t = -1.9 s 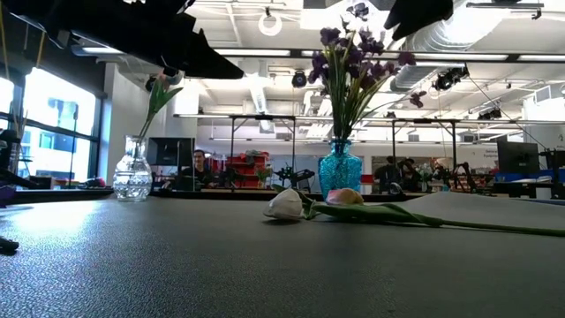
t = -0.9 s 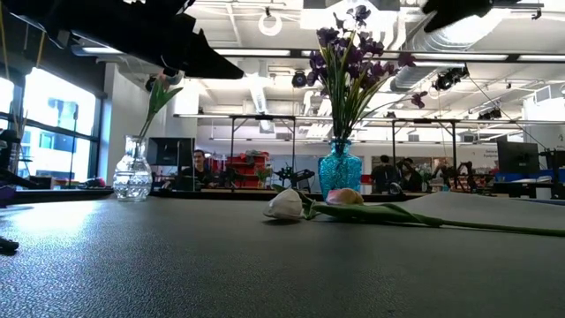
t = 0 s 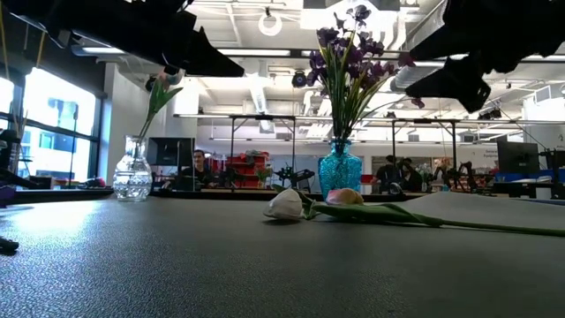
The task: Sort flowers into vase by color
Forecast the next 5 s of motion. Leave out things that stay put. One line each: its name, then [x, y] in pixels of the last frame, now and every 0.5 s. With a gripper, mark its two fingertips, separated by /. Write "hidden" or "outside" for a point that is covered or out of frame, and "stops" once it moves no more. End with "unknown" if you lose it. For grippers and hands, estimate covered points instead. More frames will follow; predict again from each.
pink tulip: [413, 216] [413, 216] [413, 216] [413, 216] [413, 216] [397, 172] [388, 114] [402, 13] [398, 13] [398, 13] [363, 17]
white tulip: [298, 205] [298, 205] [298, 205] [298, 205] [298, 205] [298, 205] [298, 205] [298, 205] [298, 205] [298, 205] [272, 203]
left gripper: [245, 71]/[242, 74] [242, 68]/[239, 72] [171, 102]/[166, 104] [121, 157]/[113, 160] [201, 104]/[197, 118] [207, 77]/[210, 92] [217, 44]/[226, 58] [267, 0]/[276, 8] [353, 0]/[362, 0] [381, 0]/[387, 0] [353, 11]/[355, 13]
right gripper: [410, 56]/[405, 91] [422, 93]/[410, 128] [402, 83]/[395, 110] [391, 87]/[390, 108] [394, 205]/[400, 209] [385, 161]/[390, 167] [380, 107]/[384, 113] [384, 18]/[390, 24] [380, 17]/[388, 23] [380, 17]/[388, 23] outside

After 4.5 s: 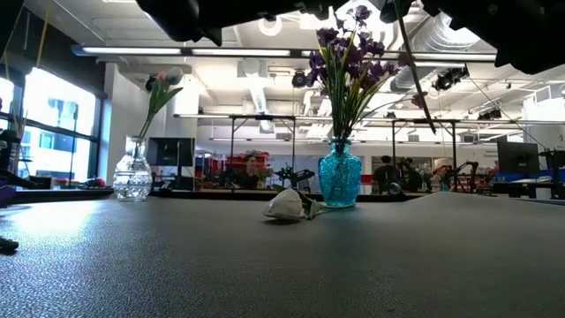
pink tulip: [398, 13] [363, 17] [328, 21] [293, 25] [228, 31] [162, 37] [162, 67] [161, 97] [161, 121] stops
white tulip: [298, 205] [272, 203] [245, 201] [219, 199] [223, 199] stops
left gripper: [381, 0]/[387, 0] [353, 11]/[355, 13] [324, 22]/[323, 25] [295, 33]/[291, 38] [231, 36]/[226, 40] [167, 39]/[162, 42] [165, 57]/[157, 60] [164, 76]/[152, 77] [164, 80]/[151, 82] [165, 40]/[155, 45] [142, 62]/[129, 66]
right gripper: [380, 17]/[388, 23] outside outside outside outside [422, 3]/[430, 8] [422, 3]/[430, 9] [422, 4]/[430, 9] [422, 5]/[430, 10] [421, 8]/[429, 13] [419, 15]/[427, 20]

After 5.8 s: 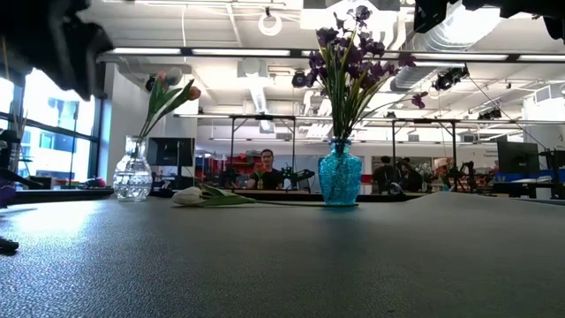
purple flower bunch: [4, 216] [4, 216] [5, 214] [14, 206] [74, 206] [247, 184] [287, 202] [287, 202] [287, 202] [287, 201] [324, 97]
left gripper: [104, 95]/[87, 99] [46, 143]/[39, 147] [0, 190]/[0, 194] [12, 223]/[11, 226] [99, 201]/[91, 203] [291, 143]/[283, 150] [258, 103]/[249, 115] [210, 88]/[206, 98] [200, 86]/[197, 95] [189, 83]/[189, 92] [184, 71]/[181, 79]
right gripper: [415, 26]/[423, 31] [409, 24]/[416, 28] [404, 22]/[411, 26] [403, 25]/[411, 30] [400, 22]/[410, 34] [388, 0]/[409, 49] [354, 55]/[379, 86] [339, 108]/[351, 124] [333, 159]/[345, 169] [328, 211]/[339, 214] [344, 111]/[352, 120]

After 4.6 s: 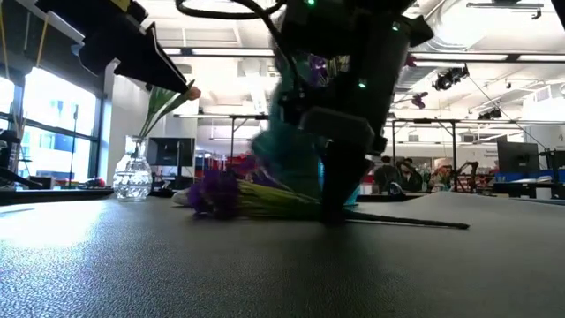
purple flower bunch: [287, 201] [334, 71] [378, 13] [359, 35] [341, 57] [336, 53] [335, 47] [336, 58] [337, 72] [338, 83] [341, 87]
purple flower bunch: [350, 81] [350, 81] [350, 81] [344, 84] [338, 86] [335, 89] stops
left gripper: [187, 83]/[187, 92] [183, 68]/[180, 76] [196, 60]/[193, 67] stops
right gripper: [327, 221]/[338, 223] [349, 84]/[355, 94] [374, 4]/[381, 12] [356, 38]/[361, 45] [337, 71]/[341, 78] [332, 76]/[335, 83] [330, 77]/[333, 84] [331, 81]/[336, 89] [333, 87]/[340, 94] [335, 82]/[344, 90] [337, 64]/[345, 73]

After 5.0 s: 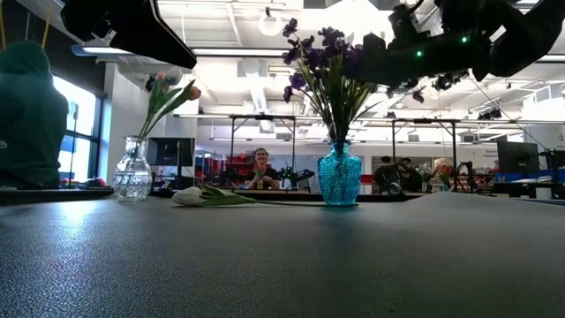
purple flower bunch: [333, 90] [334, 90] [335, 90] [334, 90] [336, 88] [336, 92] [348, 92] [348, 92] [341, 92] stops
left gripper: [197, 60]/[193, 67] [200, 61]/[197, 68] [200, 63]/[197, 71] [200, 63]/[197, 71] [200, 64]/[196, 72] [200, 64]/[196, 71] [200, 63]/[197, 71] [205, 61]/[202, 68] [212, 59]/[209, 65] [320, 9]/[321, 16] [342, 22]/[341, 30]
right gripper: [337, 64]/[346, 73] [332, 69]/[340, 77] [335, 71]/[342, 80] [332, 59]/[340, 68] [329, 45]/[337, 51] [337, 61]/[346, 69] [361, 53]/[375, 74] [360, 45]/[367, 45] [349, 36]/[343, 3] [336, 7]/[376, 22] [332, 7]/[375, 26]

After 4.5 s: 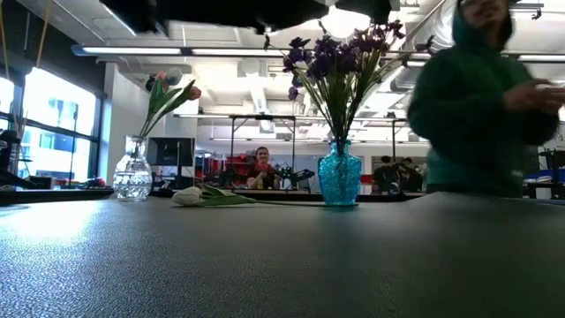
left gripper: [327, 5]/[328, 12] [344, 23]/[342, 31] [361, 41]/[356, 50] [371, 52]/[363, 63] [369, 54]/[361, 65] [366, 57]/[358, 67] [365, 58]/[357, 67] [363, 50]/[351, 59] [357, 33]/[338, 42] [351, 22]/[332, 32] outside
right gripper: [335, 5]/[378, 23] [331, 7]/[375, 26] [327, 8]/[372, 30] [328, 12]/[374, 35] [334, 19]/[380, 41] [344, 12]/[382, 33] [358, 0]/[383, 20] outside outside outside outside

